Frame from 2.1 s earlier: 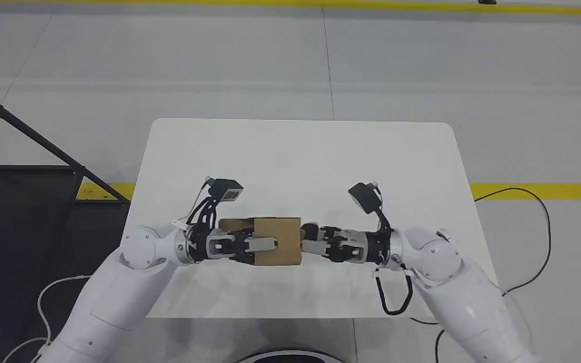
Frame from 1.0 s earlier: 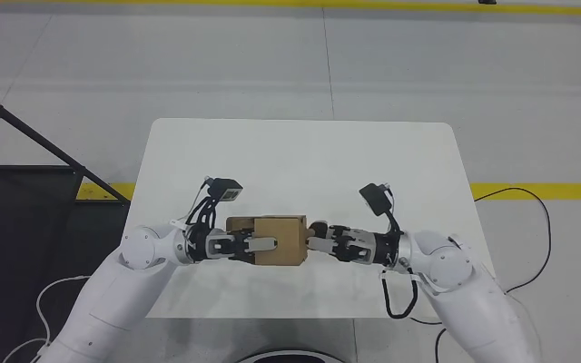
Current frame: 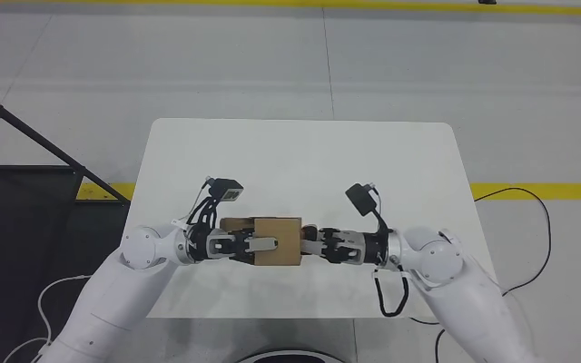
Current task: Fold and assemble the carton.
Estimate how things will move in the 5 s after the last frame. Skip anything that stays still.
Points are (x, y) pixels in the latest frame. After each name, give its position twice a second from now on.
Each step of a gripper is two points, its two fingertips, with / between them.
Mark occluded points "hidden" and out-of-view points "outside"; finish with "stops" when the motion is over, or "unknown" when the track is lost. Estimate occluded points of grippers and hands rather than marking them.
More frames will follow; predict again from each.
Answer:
brown cardboard carton: (271, 240) (271, 240) (272, 240) (273, 240) (273, 239) (269, 243) (266, 246) (263, 248) (263, 248) (261, 248) (258, 249)
robot's left gripper: (279, 240)/(278, 240) (279, 241)/(279, 241) (280, 241)/(279, 242) (279, 241)/(279, 241) (277, 240)/(277, 240) (272, 240)/(272, 241) (255, 244)/(254, 244) (264, 245)/(264, 245) stops
robot's right gripper: (297, 247)/(296, 238) (291, 250)/(290, 241) (287, 254)/(286, 244) (290, 249)/(290, 238) (306, 246)/(305, 232) (325, 244)/(324, 228) (330, 244)/(328, 228) (310, 256)/(309, 239) (301, 256)/(301, 244) (297, 257)/(296, 245) (289, 259)/(289, 247)

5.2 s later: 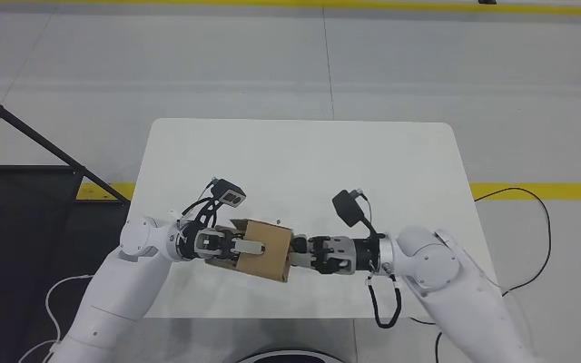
brown cardboard carton: (257, 250) (257, 250) (257, 250) (259, 249) (263, 247) (264, 244) (265, 244) (268, 244) (263, 236) (263, 234) (256, 226)
robot's left gripper: (266, 246)/(266, 246) (266, 247)/(266, 246) (266, 246)/(266, 246) (265, 246)/(265, 246) (264, 245)/(264, 245) (267, 241)/(267, 241) (267, 241)/(267, 241) (278, 248)/(278, 248) (271, 248)/(272, 248) (271, 249)/(272, 249) (266, 238)/(266, 239)
robot's right gripper: (285, 261)/(285, 249) (277, 262)/(277, 251) (274, 261)/(274, 251) (284, 261)/(283, 245) (311, 254)/(309, 236) (338, 272)/(331, 225) stops

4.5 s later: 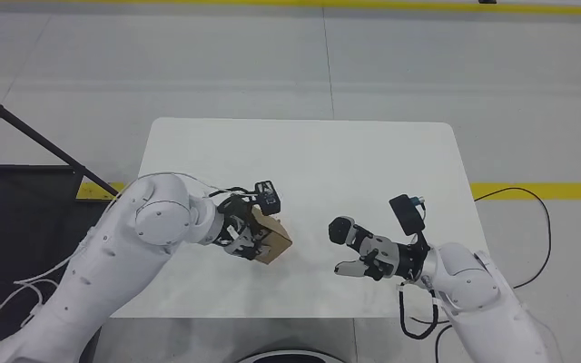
brown cardboard carton: (263, 234) (256, 226) (255, 222) (257, 221) (259, 221) (262, 219) (266, 216) stops
robot's left gripper: (271, 249)/(272, 249) (266, 238)/(266, 239) (259, 245)/(259, 245) (260, 245)/(260, 246) (260, 245)/(260, 245) (265, 237)/(263, 244) (273, 211)/(261, 261) (264, 195)/(255, 257) (229, 181)/(244, 242) (231, 184)/(245, 243) (236, 185)/(249, 244)
robot's right gripper: (339, 273)/(331, 224) (339, 273)/(331, 224) (339, 273)/(331, 224) (339, 273)/(331, 224) (339, 273)/(331, 224) (339, 273)/(331, 224) (339, 273)/(331, 224) (342, 261)/(338, 222) (333, 270)/(336, 217) (330, 271)/(334, 217) (292, 268)/(313, 218)

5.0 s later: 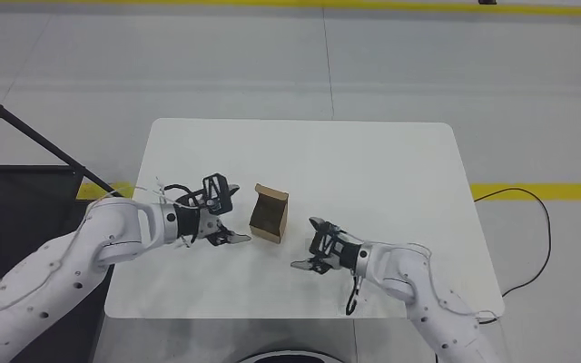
brown cardboard carton: (270, 213) (270, 213) (270, 213) (269, 213) (268, 213) (266, 213) (263, 213) (264, 213) (274, 217) (283, 225) (287, 228)
robot's left gripper: (236, 185)/(249, 244) (233, 184)/(249, 242) (225, 184)/(243, 241) (224, 189)/(241, 248) stops
robot's right gripper: (292, 268)/(313, 218) (293, 262)/(316, 215) (280, 255)/(302, 207) (273, 254)/(288, 205) (271, 249)/(286, 200) (268, 247)/(282, 200) (265, 239)/(274, 205) (265, 239)/(274, 205) (276, 242)/(282, 207) (288, 250)/(291, 214) (295, 262)/(296, 215)

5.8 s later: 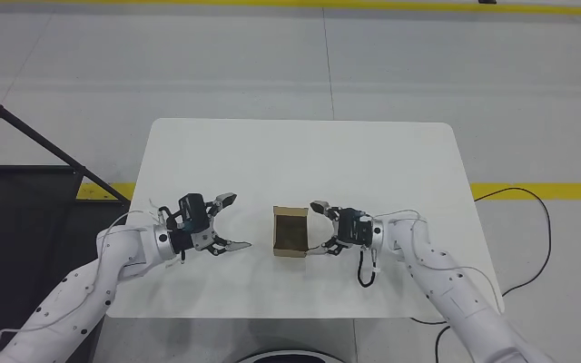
robot's left gripper: (233, 192)/(250, 250) (228, 192)/(247, 248) (234, 188)/(255, 241) (245, 182)/(269, 232) (250, 179)/(275, 228) (256, 182)/(279, 230) (260, 185)/(282, 234) (261, 187)/(282, 236) stops
robot's right gripper: (306, 256)/(312, 202) (307, 246)/(320, 193) (321, 231)/(341, 185) (317, 222)/(335, 180) (307, 224)/(324, 180) (302, 225)/(318, 180) (297, 227)/(312, 182) (292, 230)/(308, 184) (291, 232)/(308, 186) (288, 233)/(306, 186) (286, 234)/(305, 184)

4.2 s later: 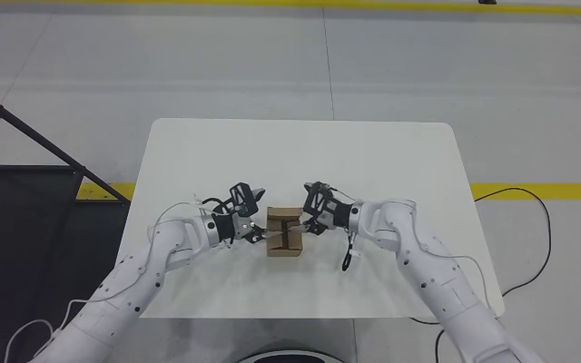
robot's right gripper: (290, 233)/(307, 186) (287, 235)/(305, 186) (286, 233)/(305, 183) (286, 233)/(306, 180) (289, 235)/(307, 184) (288, 235)/(306, 185) (287, 236)/(305, 185) (287, 233)/(306, 182) (286, 234)/(305, 181) (286, 226)/(299, 189) (286, 219)/(293, 198)

